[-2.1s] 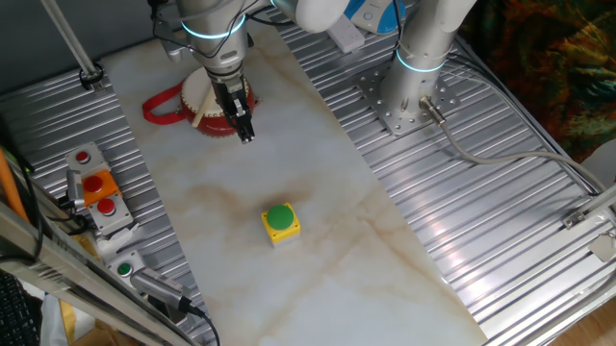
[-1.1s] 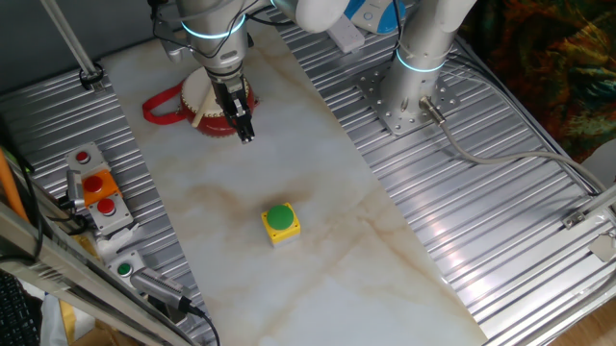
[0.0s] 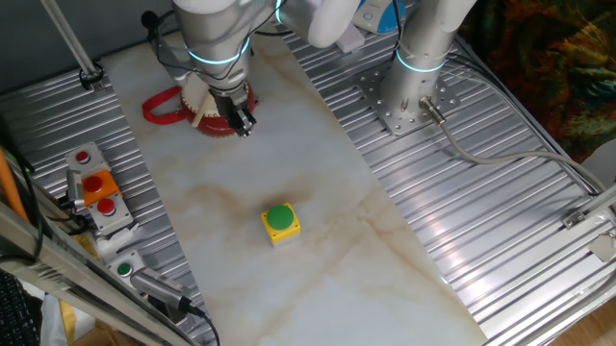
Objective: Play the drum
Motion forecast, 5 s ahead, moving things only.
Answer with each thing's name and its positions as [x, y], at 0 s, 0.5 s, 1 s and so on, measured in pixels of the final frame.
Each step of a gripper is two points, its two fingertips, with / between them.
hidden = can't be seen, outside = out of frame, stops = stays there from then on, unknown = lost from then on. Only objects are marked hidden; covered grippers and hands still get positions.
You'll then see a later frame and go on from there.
gripper: [242, 134]/[233, 122] [238, 128]/[238, 128] [237, 127]/[237, 127] [223, 116]/[223, 116] [210, 106]/[210, 106] [194, 103]/[194, 103] [189, 111]/[182, 110] [193, 114]/[177, 112] [197, 122]/[181, 119] [197, 125]/[181, 123] [193, 125]/[185, 124]

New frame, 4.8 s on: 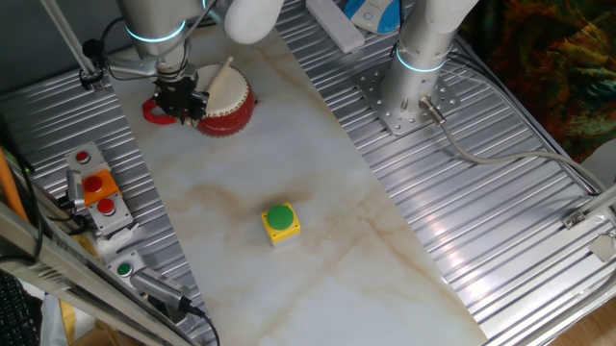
wooden drumstick: [209, 91] [204, 90] [200, 89] [198, 92] [199, 101] [198, 105] [198, 110] [198, 116] [197, 121] [198, 116] [199, 108]
gripper: [195, 125]/[183, 123] [193, 125]/[185, 124] [192, 124]/[187, 123] [190, 126]/[185, 125] [188, 147]/[183, 146] [189, 146]/[184, 145] [190, 145]/[184, 143] [189, 147]/[183, 146] [186, 163]/[182, 162] [185, 151]/[179, 150] [182, 150]/[177, 149]

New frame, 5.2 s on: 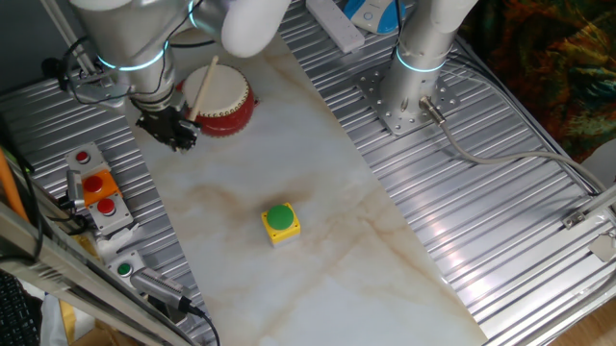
wooden drumstick: [199, 105] [218, 118] [229, 126] [238, 133] [230, 126] [219, 116] [211, 101] [214, 95] [216, 90] [218, 87] [219, 84]
gripper: [184, 150]/[179, 149] [190, 161]/[186, 158] [199, 175]/[196, 172] [208, 172]/[204, 168] [212, 166]/[208, 163] [207, 158]/[203, 157] [203, 139]/[198, 139] [207, 137]/[202, 136] [212, 131]/[207, 131] [212, 126]/[208, 125] [215, 124]/[210, 123]

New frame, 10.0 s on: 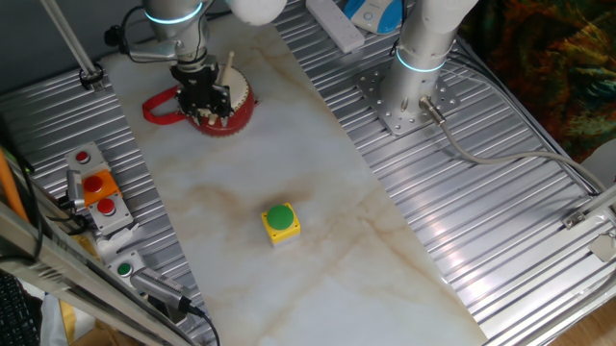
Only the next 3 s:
gripper: [224, 124]/[203, 123] [235, 124]/[197, 119] [235, 136]/[204, 124] [229, 140]/[216, 132] [223, 137]/[223, 137] stops

